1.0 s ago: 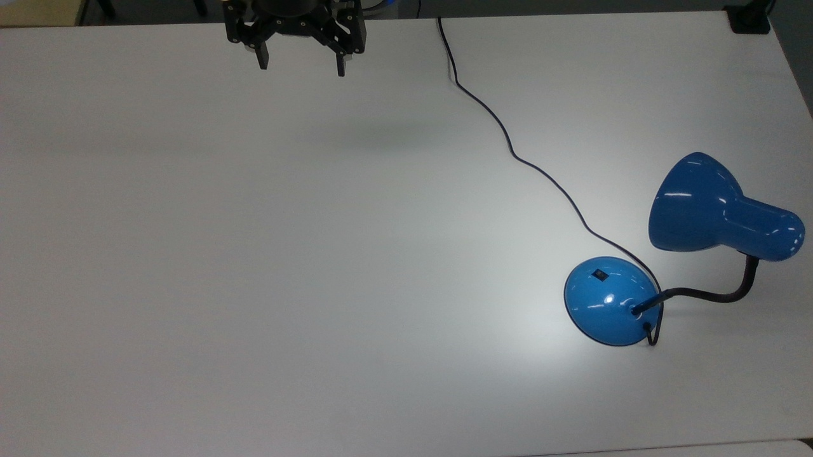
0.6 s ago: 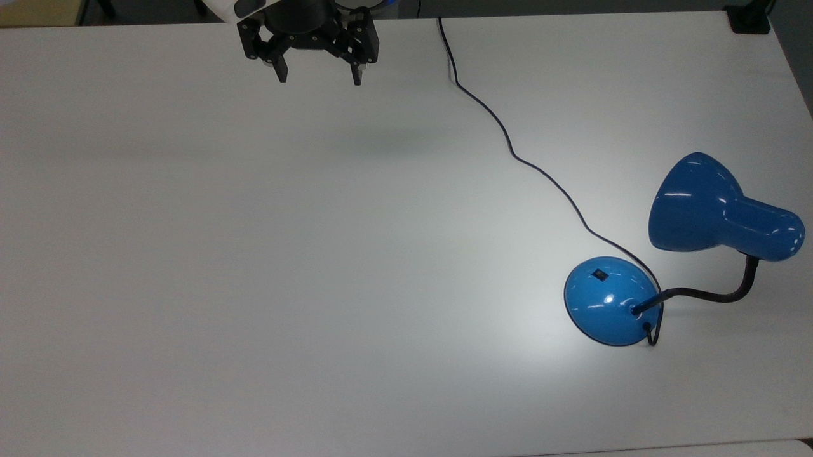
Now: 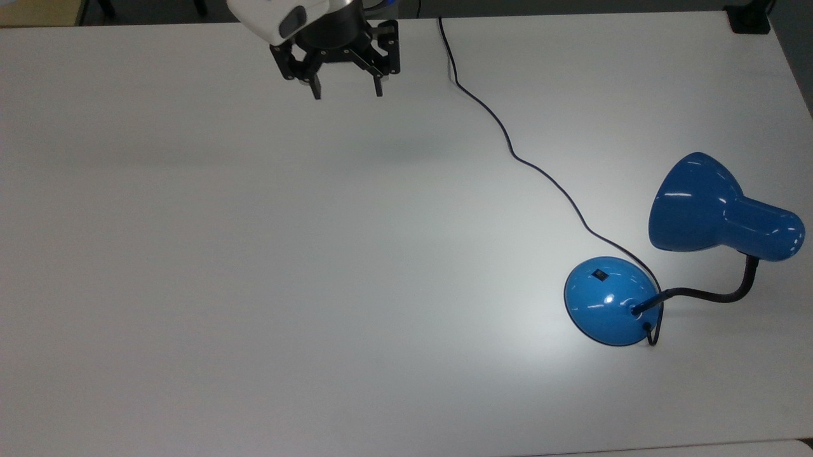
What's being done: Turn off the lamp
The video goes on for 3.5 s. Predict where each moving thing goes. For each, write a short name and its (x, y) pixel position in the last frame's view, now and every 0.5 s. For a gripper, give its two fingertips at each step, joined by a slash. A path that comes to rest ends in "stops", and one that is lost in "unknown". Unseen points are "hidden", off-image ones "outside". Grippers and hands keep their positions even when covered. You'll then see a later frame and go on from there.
gripper: (322, 93)/(378, 90) (435, 142)/(435, 141) (518, 209)/(519, 208) (584, 248)/(585, 248) (599, 269)/(599, 269) (601, 271)/(602, 271) (598, 267)/(598, 267) (489, 166)/(492, 165)

